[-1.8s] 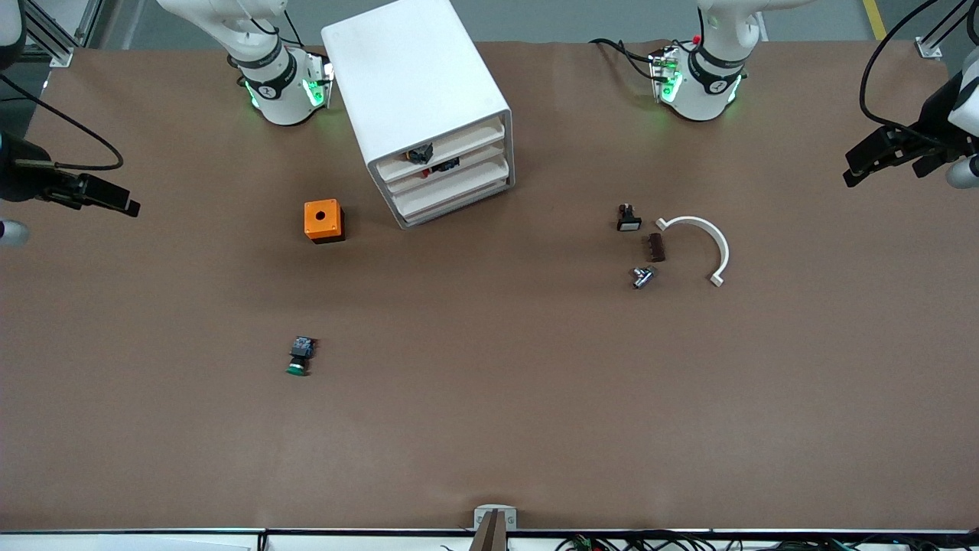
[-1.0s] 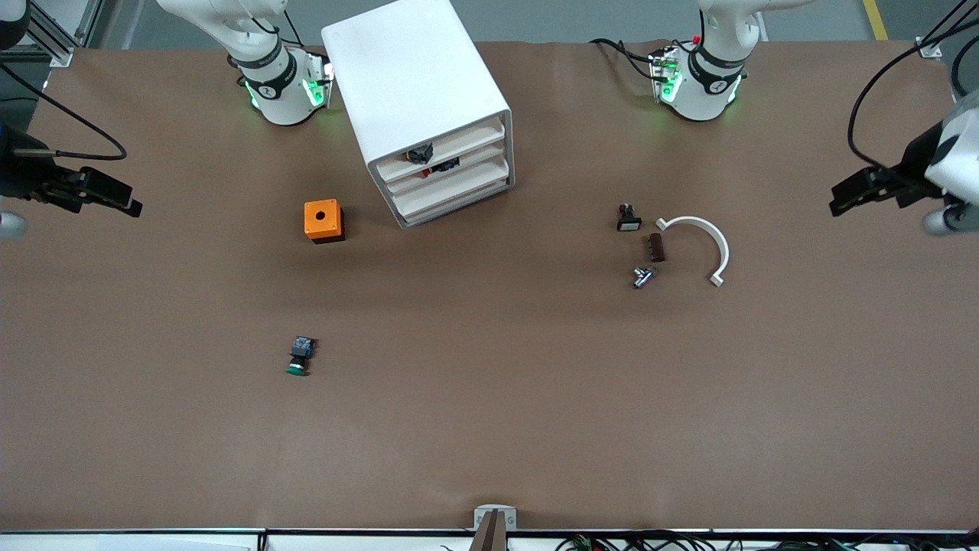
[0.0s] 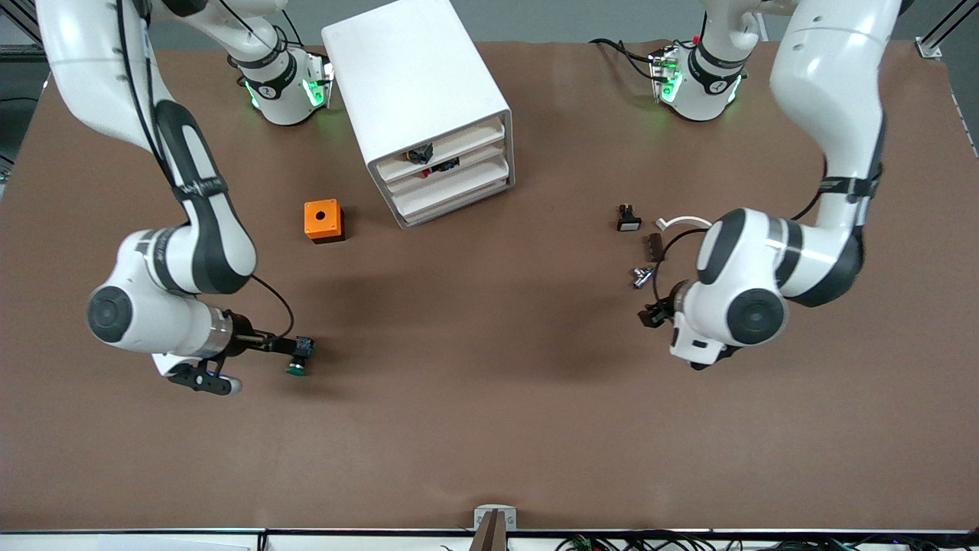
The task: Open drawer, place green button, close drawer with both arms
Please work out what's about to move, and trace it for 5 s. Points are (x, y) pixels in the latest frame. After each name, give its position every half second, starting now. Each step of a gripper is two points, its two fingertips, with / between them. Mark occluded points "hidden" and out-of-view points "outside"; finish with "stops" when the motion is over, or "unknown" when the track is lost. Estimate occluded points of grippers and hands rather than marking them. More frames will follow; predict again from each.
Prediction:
green push button: (301, 355) (301, 355) (301, 355) (300, 355) (295, 350) (294, 330) (324, 295) (373, 269) (430, 248) (455, 243) (459, 247)
white drawer: (438, 159) (438, 159) (438, 159) (438, 159) (438, 159) (438, 159) (445, 173) (459, 200) (463, 208) stops
robot's left gripper: (652, 308)/(692, 286) (573, 289)/(595, 252) (515, 254)/(519, 216) (479, 230)/(472, 202) (459, 200)/(452, 179) (456, 190)/(453, 182) (463, 205)/(462, 201) (484, 244)/(483, 238) (503, 266)/(502, 239) (581, 299)/(585, 262) (621, 311)/(635, 272)
robot's right gripper: (252, 337)/(290, 346) (279, 339)/(315, 349) (292, 338)/(313, 344) (295, 343)/(311, 347) (293, 330)/(310, 335) (295, 305)/(312, 314) (328, 272)/(343, 285) (380, 239)/(395, 254) (453, 224)/(462, 241) (468, 225)/(476, 241) (467, 229)/(478, 253)

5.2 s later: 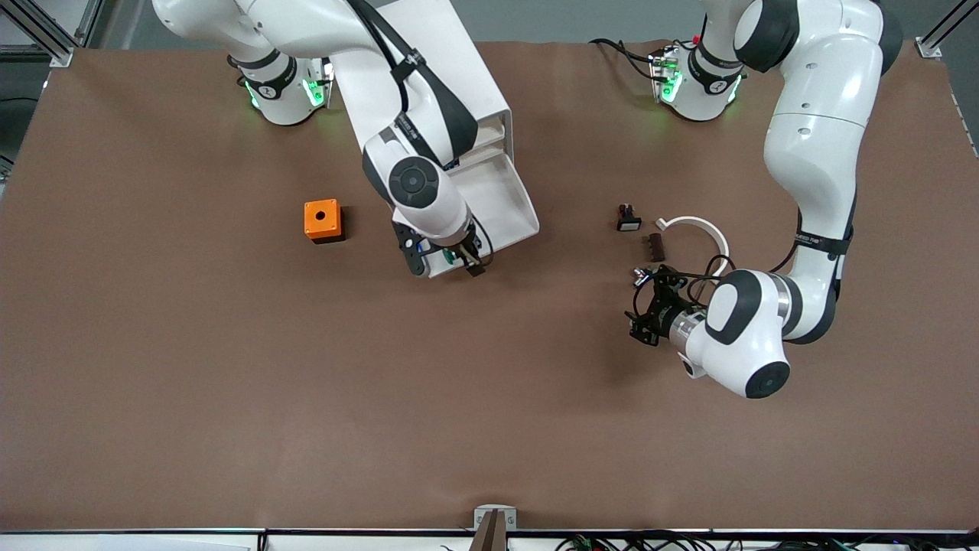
green push button: (460, 248) (460, 248) (460, 248) (458, 242) (447, 219) hidden hidden (431, 187) stops
white drawer: (463, 208) (463, 208) (463, 208) (461, 203) (450, 182) (440, 162) stops
robot's left gripper: (628, 311)/(645, 273) (610, 304)/(635, 270) (546, 299)/(575, 270) (503, 290)/(536, 268) (467, 256)/(504, 240) (442, 209)/(477, 195) (441, 211)/(477, 195) (522, 298)/(559, 273) (666, 310)/(711, 283) (796, 274)/(852, 255) (860, 229)/(926, 217)
robot's right gripper: (462, 232)/(476, 265) (372, 261)/(397, 299) (224, 272)/(263, 293) (115, 225)/(167, 231) (100, 202)/(154, 206) (56, 214)/(117, 220) (53, 228)/(116, 232) (47, 226)/(110, 230) (46, 226)/(109, 230) (44, 226)/(108, 230) (37, 222)/(102, 226)

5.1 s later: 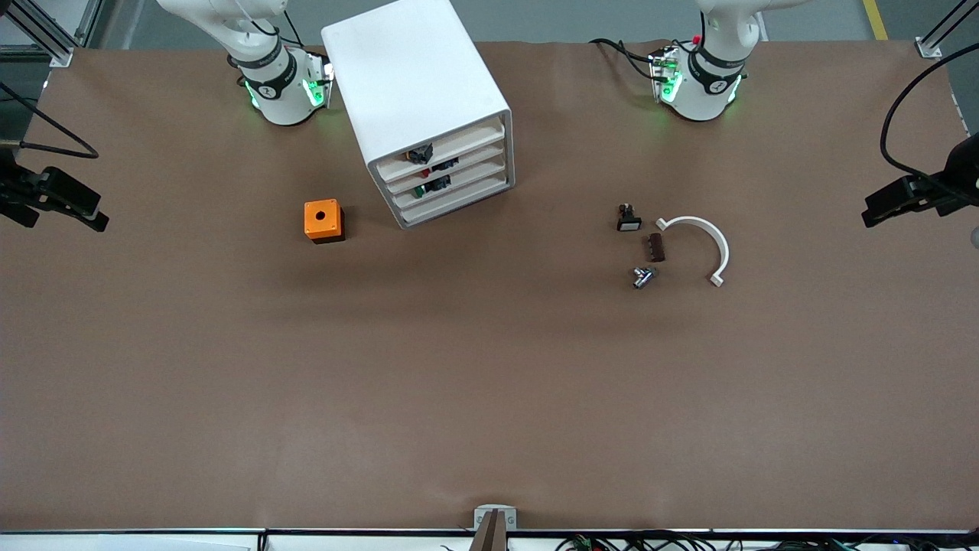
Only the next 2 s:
robot's left gripper: (866, 222)/(933, 211) (861, 183)/(927, 176) (848, 176)/(914, 170) (842, 180)/(909, 176) (835, 181)/(901, 176)

